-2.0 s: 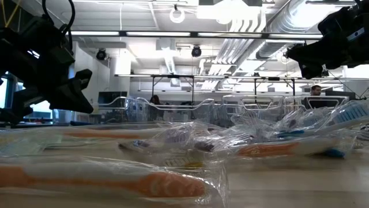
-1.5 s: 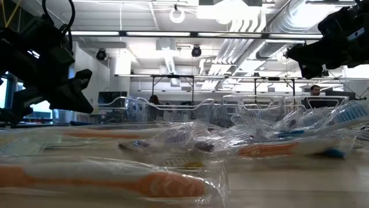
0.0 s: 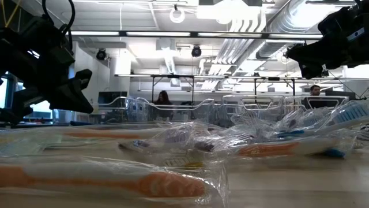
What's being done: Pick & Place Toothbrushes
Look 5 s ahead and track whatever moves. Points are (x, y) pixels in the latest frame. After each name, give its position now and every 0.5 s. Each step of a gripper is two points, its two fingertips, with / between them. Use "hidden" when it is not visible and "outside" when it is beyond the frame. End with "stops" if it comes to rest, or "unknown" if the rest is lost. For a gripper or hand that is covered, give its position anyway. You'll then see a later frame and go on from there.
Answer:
robot's left gripper: (90, 112)/(90, 112) (90, 112)/(90, 112) (93, 111)/(93, 111) (107, 84)/(107, 84) (108, 81)/(108, 81) (108, 82)/(108, 82) (108, 81)/(108, 81) (109, 77)/(109, 77) stops
robot's right gripper: (289, 57)/(288, 57) (289, 57)/(288, 57) (289, 53)/(288, 53) (288, 51)/(288, 51) (287, 52)/(287, 52) (287, 52)/(287, 52) (284, 51)/(284, 51) (272, 47)/(272, 47) (276, 33)/(275, 33) (264, 13)/(264, 13) (262, 10)/(262, 10)

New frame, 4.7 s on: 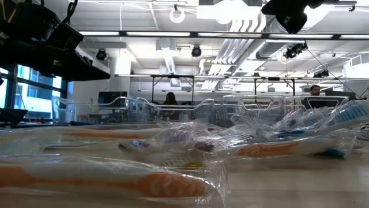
wrapped gray and white toothbrush: (261, 125) (261, 125) (261, 125) (261, 125) (261, 125) (261, 125) (261, 125) (261, 125) (261, 125) (244, 92) (222, 50)
robot's left gripper: (108, 77)/(108, 77) (108, 77)/(108, 77) (108, 77)/(108, 77) (108, 78)/(108, 78) (107, 81)/(107, 81) (106, 83)/(106, 83) (106, 83)/(106, 83) (106, 83)/(106, 83) (106, 83)/(106, 83) (111, 69)/(111, 69) (115, 41)/(114, 40)
robot's right gripper: (262, 11)/(262, 11) (259, 13)/(259, 13) (243, 63)/(244, 68) (253, 101)/(253, 105) (252, 116)/(252, 117) (254, 118)/(254, 120) (255, 125)/(256, 126) (256, 126)/(256, 126) (255, 125)/(256, 126) (236, 97)/(236, 98) (208, 27)/(209, 28)

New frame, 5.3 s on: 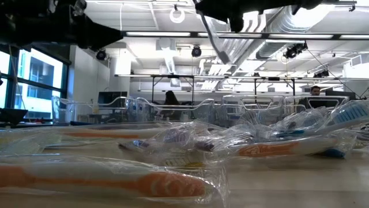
wrapped gray and white toothbrush: (209, 24) (202, 24) (196, 23) (196, 24) (197, 25) (197, 25) (198, 25) (198, 25) (199, 25) stops
robot's left gripper: (123, 37)/(121, 34) (144, 44)/(143, 40) (167, 27)/(165, 23) (191, 30)/(190, 26) (196, 27)/(196, 23) (196, 29)/(195, 25) (196, 28)/(196, 25) stops
robot's right gripper: (197, 7)/(197, 9) (187, 2)/(188, 4) outside/(188, 2) (187, 2)/(188, 4) (187, 3)/(188, 5) (187, 2)/(188, 4) (187, 2)/(188, 4) (187, 2)/(188, 4) (187, 1)/(188, 5) outside outside

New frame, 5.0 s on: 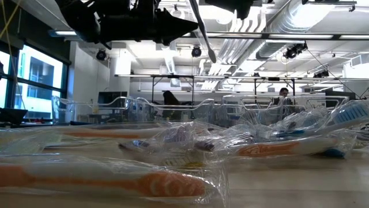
wrapped gray and white toothbrush: (201, 24) (199, 27) (189, 36) (176, 33) (144, 44) (119, 62) (104, 80) (102, 98) (98, 120) stops
robot's left gripper: (195, 25)/(195, 25) (193, 30)/(193, 30) (187, 40)/(187, 40) (176, 32)/(176, 32) (137, 49)/(137, 49) (116, 61)/(116, 61) (98, 82)/(98, 82) (97, 96)/(97, 96) (95, 99)/(96, 100) (112, 90)/(113, 91) (113, 81)/(114, 82)
robot's right gripper: outside (216, 1)/(217, 13) (221, 16)/(221, 27) (225, 30)/(225, 30) (232, 36)/(232, 36) (231, 34)/(231, 34) stops

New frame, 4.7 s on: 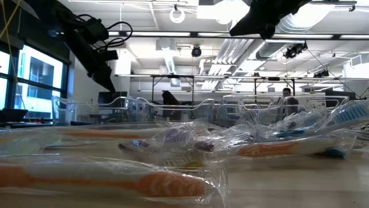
robot's left gripper: (112, 90)/(113, 91) (112, 66)/(113, 67) (124, 42)/(124, 43) (126, 29)/(124, 30) (125, 23)/(122, 23) (122, 30)/(117, 31) (119, 19)/(113, 19) (121, 21)/(115, 21) stops
robot's right gripper: (231, 34)/(231, 34) (230, 32)/(230, 32) (227, 28)/(227, 28) (227, 28)/(227, 28) (228, 28)/(228, 28) (227, 26)/(227, 26) (225, 19)/(225, 19) (227, 12)/(227, 12) (244, 44)/(244, 44) (242, 42)/(242, 42) (250, 50)/(250, 52)

